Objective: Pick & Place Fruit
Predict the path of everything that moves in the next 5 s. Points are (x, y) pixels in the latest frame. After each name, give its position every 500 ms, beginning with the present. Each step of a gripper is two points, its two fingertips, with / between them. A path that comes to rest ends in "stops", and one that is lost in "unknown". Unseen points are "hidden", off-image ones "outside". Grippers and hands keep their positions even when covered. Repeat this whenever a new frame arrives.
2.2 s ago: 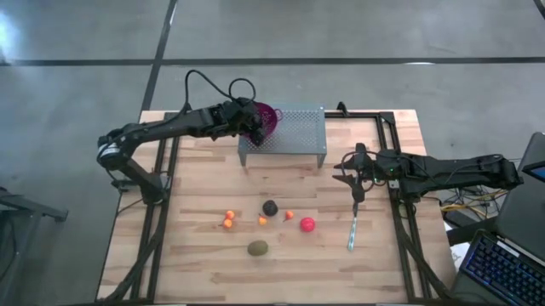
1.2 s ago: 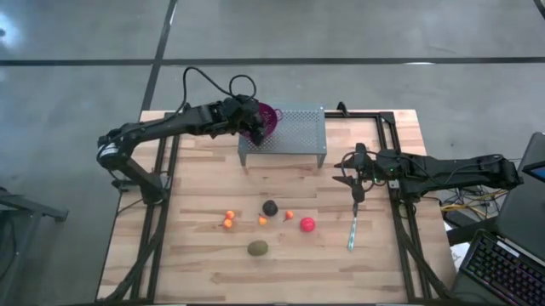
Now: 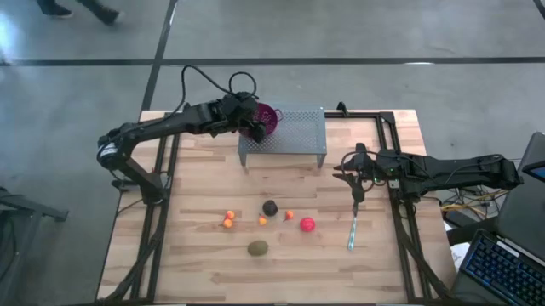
brown kiwi: (258, 248) (258, 248) (258, 248) (258, 248) (258, 248) (258, 248) (258, 248) (258, 248) (258, 248) (259, 240) (263, 199)
robot's left gripper: (250, 110)/(264, 122) (262, 118)/(274, 133) (265, 143)/(273, 162) (263, 163)/(267, 183) (256, 190)/(261, 210) (255, 227)/(256, 249) (257, 238)/(256, 259) (260, 244)/(259, 264) (259, 244)/(258, 260) (262, 243)/(261, 257) (260, 184)/(269, 197)

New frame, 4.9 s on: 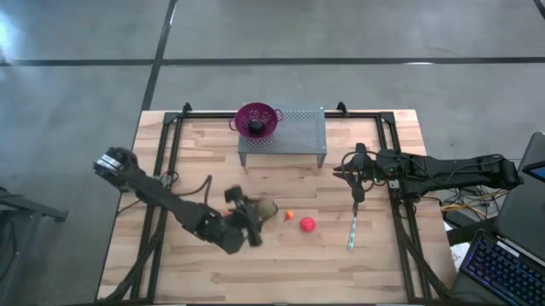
brown kiwi: (267, 209) (250, 157) (244, 117) (249, 111) (252, 111) (258, 116) (261, 116) stops
robot's left gripper: (264, 197)/(271, 211) (246, 147)/(259, 157) (239, 113)/(252, 119) (242, 102)/(254, 109) (247, 107)/(258, 115) (253, 114)/(263, 122) (252, 112)/(264, 122) (252, 112)/(265, 122) (259, 117)/(271, 129) (266, 150)/(274, 163) (258, 191)/(261, 207)

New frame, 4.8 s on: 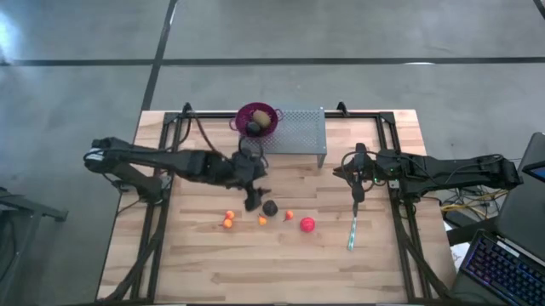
orange-red cherry: (262, 221) (262, 221) (262, 221) hidden hidden hidden hidden hidden hidden hidden (258, 124)
robot's left gripper: (266, 175)/(270, 190) (252, 205)/(255, 220) (254, 210)/(255, 225) (261, 215)/(263, 230) (262, 213)/(266, 227) (260, 211)/(265, 224) (261, 213)/(264, 222) (261, 214)/(263, 222) (255, 204)/(258, 212) (250, 153)/(257, 160) (259, 115)/(266, 122)

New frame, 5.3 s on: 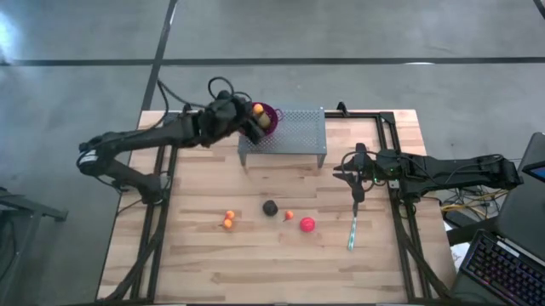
orange-red cherry: (258, 109) hidden hidden hidden (266, 123) hidden hidden hidden (265, 128) stops
robot's left gripper: (256, 104)/(262, 111) (261, 108)/(266, 115) (262, 115)/(267, 122) (261, 119)/(266, 126) (260, 118)/(266, 126) (261, 114)/(269, 124) (262, 114)/(269, 124) (265, 138)/(270, 148) (268, 173)/(271, 185) (275, 195)/(277, 208) (263, 199)/(264, 210)

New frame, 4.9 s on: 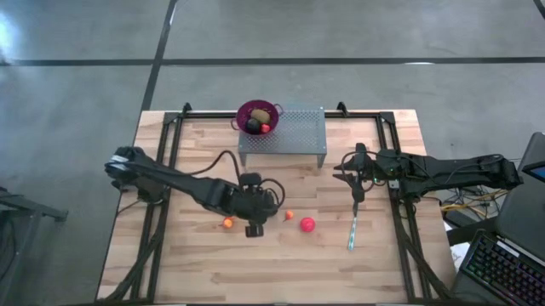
robot's left gripper: (267, 198)/(268, 210) (239, 204)/(242, 214) (225, 215)/(230, 223) (219, 213)/(228, 223) (223, 219)/(231, 229) stops

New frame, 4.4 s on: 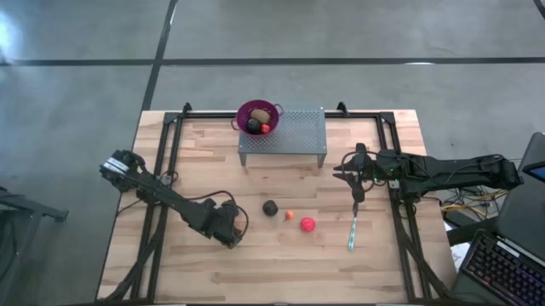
robot's left gripper: (226, 221)/(231, 227) (225, 221)/(230, 227) (223, 220)/(228, 226) (224, 222)/(228, 228) (243, 225)/(246, 233) (264, 191)/(268, 199) (268, 160)/(274, 168) (266, 130)/(273, 136) (267, 111)/(274, 117) (264, 103)/(271, 109) (258, 107)/(264, 112)

